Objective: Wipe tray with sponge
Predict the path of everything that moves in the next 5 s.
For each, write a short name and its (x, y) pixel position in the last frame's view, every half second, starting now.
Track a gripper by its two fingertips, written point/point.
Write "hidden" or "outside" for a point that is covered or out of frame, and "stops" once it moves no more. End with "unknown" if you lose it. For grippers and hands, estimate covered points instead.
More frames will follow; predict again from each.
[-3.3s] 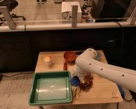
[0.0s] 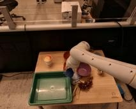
blue sponge: (69, 73) (66, 75) (63, 79) (61, 82) (59, 86) (59, 87) (60, 88) (60, 88) (60, 88) (59, 89) (57, 90)
robot's right gripper: (70, 70)/(68, 70) (67, 72)/(66, 72) (62, 76)/(61, 76) (60, 80)/(59, 80) (59, 83)/(57, 83) (59, 85)/(57, 85) (57, 83)/(55, 83) (52, 87)/(50, 87) (60, 86)/(58, 86) (59, 80)/(58, 80) (55, 84)/(53, 84)

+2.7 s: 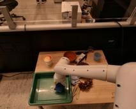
blue sponge: (59, 88) (60, 88) (60, 88) (60, 89) (58, 90) (56, 91) (63, 90) (63, 86) (53, 88) (56, 90) (63, 91)
robot's right gripper: (59, 85)/(57, 85) (54, 84)/(52, 84) (54, 88)/(53, 88) (61, 83)/(59, 83) (57, 80)/(55, 80) (54, 87)/(53, 87) (62, 87)/(61, 87) (63, 84)/(61, 84) (52, 86)/(51, 86) (53, 88)/(51, 89) (63, 88)/(61, 88)

